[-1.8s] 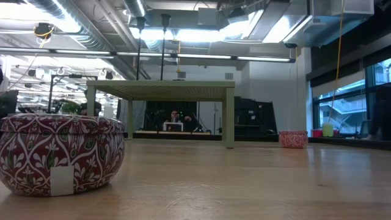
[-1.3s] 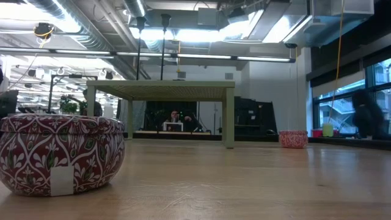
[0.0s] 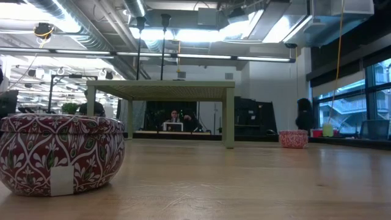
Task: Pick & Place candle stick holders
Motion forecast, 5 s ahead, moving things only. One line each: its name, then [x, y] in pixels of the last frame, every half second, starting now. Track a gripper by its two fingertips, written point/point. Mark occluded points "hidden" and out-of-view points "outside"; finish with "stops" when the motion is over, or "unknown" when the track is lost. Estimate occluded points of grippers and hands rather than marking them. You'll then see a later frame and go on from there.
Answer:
black candlestick holder: hidden hidden hidden hidden [269, 21] [223, 30] [200, 46] [198, 50] [190, 49] stops
robot's right gripper: outside outside outside outside outside outside [206, 22]/[207, 22] [202, 35]/[202, 36] stops

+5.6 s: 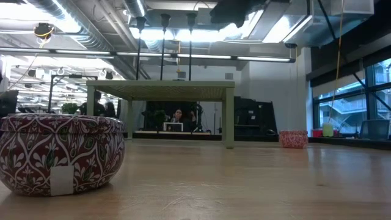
black candlestick holder: hidden hidden hidden hidden hidden hidden hidden hidden hidden [325, 45] [264, 24]
robot's right gripper: [210, 13]/[210, 20] outside outside/[358, 4] outside outside outside outside outside outside outside outside

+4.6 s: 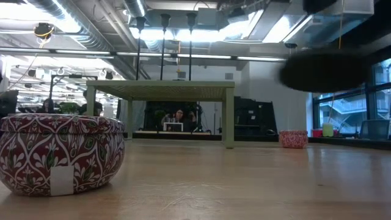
black candlestick holder: [325, 45] [248, 18] [223, 29] [216, 43] [214, 46] [214, 47] stops
robot's left gripper: outside outside outside outside outside outside outside outside [121, 4]/outside [113, 35]/[96, 19] [93, 51]/[74, 36]
robot's right gripper: outside outside outside [212, 27]/[213, 28] [209, 35]/[209, 35] [208, 35]/[210, 37] [210, 33]/[213, 37] [241, 25]/[243, 31] [257, 21]/[251, 34] [254, 25]/[247, 40] [254, 4]/[244, 21]

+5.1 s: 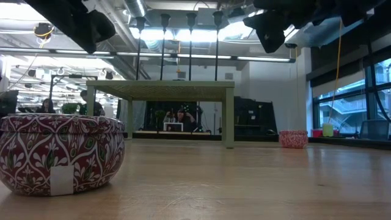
blue patterned candle tin: hidden hidden hidden hidden hidden hidden [112, 49] [125, 65] [123, 72] stops
robot's left gripper: [93, 52]/[73, 36] [86, 106]/[57, 97] [81, 121]/[46, 119] [72, 139]/[34, 141] [72, 140]/[32, 143] [106, 76]/[71, 68] [122, 51]/[103, 49] [127, 73]/[120, 71] [125, 76]/[123, 72] [127, 73]/[120, 69] [127, 73]/[120, 70]

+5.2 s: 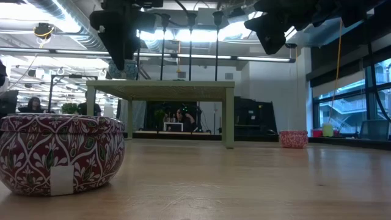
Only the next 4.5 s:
robot's left gripper: [127, 73]/[120, 70] [128, 73]/[120, 70] [127, 72]/[117, 71] [125, 53]/[116, 53] [128, 42]/[121, 39] [127, 58]/[127, 58] [124, 70]/[124, 70] [124, 72]/[124, 72] [118, 23]/[118, 23] outside
robot's right gripper: [255, 7]/[245, 24] [255, 7]/[245, 24] [255, 7]/[245, 24] [255, 7]/[245, 24] [255, 7]/[245, 24] [255, 7]/[245, 24] [255, 7]/[245, 24] [255, 7]/[245, 24] [248, 13]/[241, 28] [248, 13]/[241, 28]

